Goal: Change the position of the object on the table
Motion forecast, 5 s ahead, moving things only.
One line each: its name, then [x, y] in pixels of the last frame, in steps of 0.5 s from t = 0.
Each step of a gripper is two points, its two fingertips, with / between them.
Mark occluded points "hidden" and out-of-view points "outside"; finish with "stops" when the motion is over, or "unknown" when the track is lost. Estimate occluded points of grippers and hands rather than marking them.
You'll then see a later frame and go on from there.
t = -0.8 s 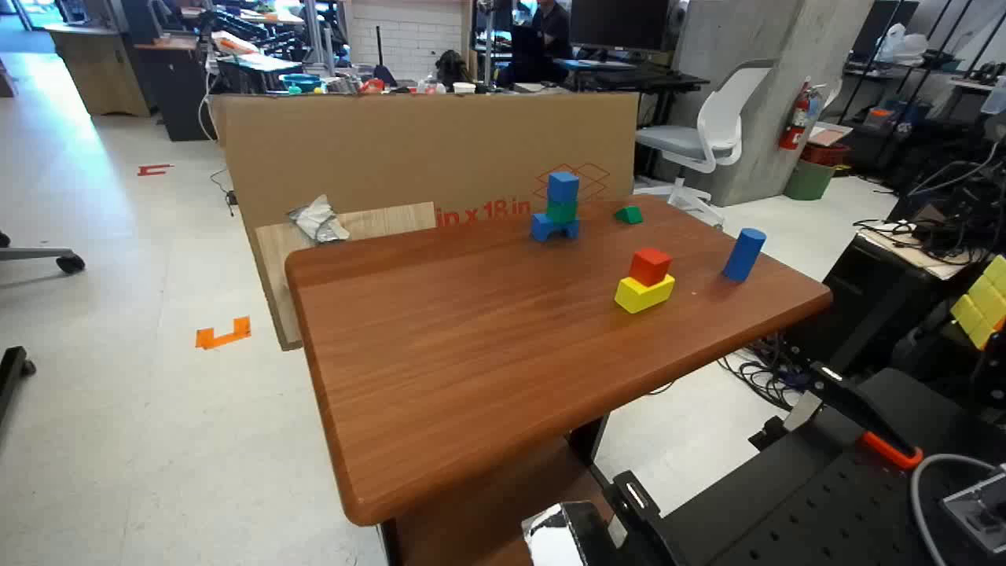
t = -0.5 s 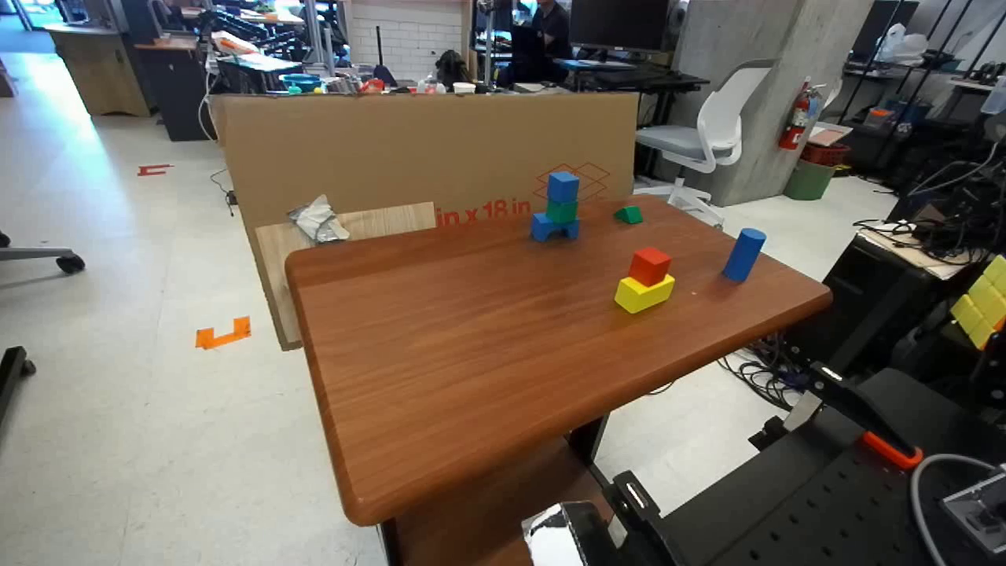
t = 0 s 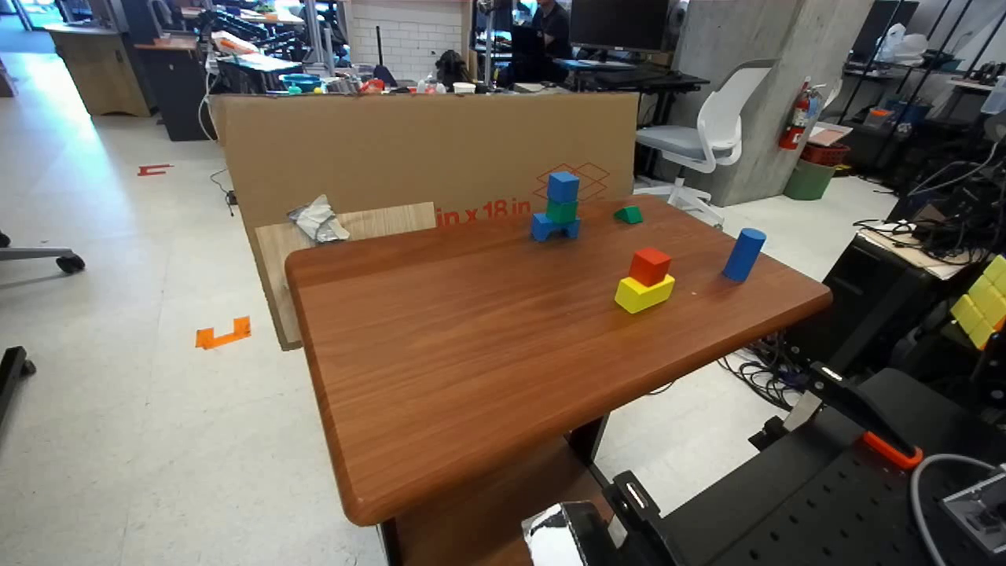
blue cylinder block: [744, 255] [744, 255] [744, 255] [744, 255] [744, 255] [744, 255] [744, 255] [744, 255] [744, 255] [734, 243] [710, 217]
gripper: outside outside outside [895, 20]/[850, 5] [860, 90]/[816, 94] [832, 146]/[789, 154] [795, 192]/[755, 203] [785, 222]/[746, 237] [779, 245]/[745, 260] [765, 254]/[751, 260] [733, 226]/[719, 232]

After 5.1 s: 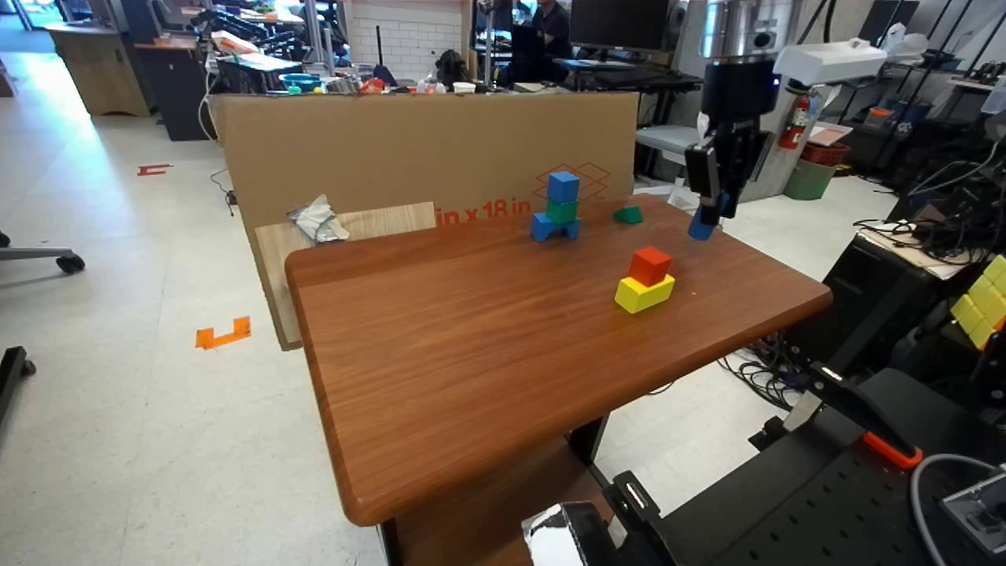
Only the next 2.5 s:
blue cylinder block: [707, 214] [664, 203] [631, 217] [617, 241] stops
gripper: [724, 218]/[710, 224] [673, 185]/[657, 188] [647, 219]/[631, 222] [630, 240]/[615, 245] [643, 238]/[610, 250] [692, 163]/[652, 177]

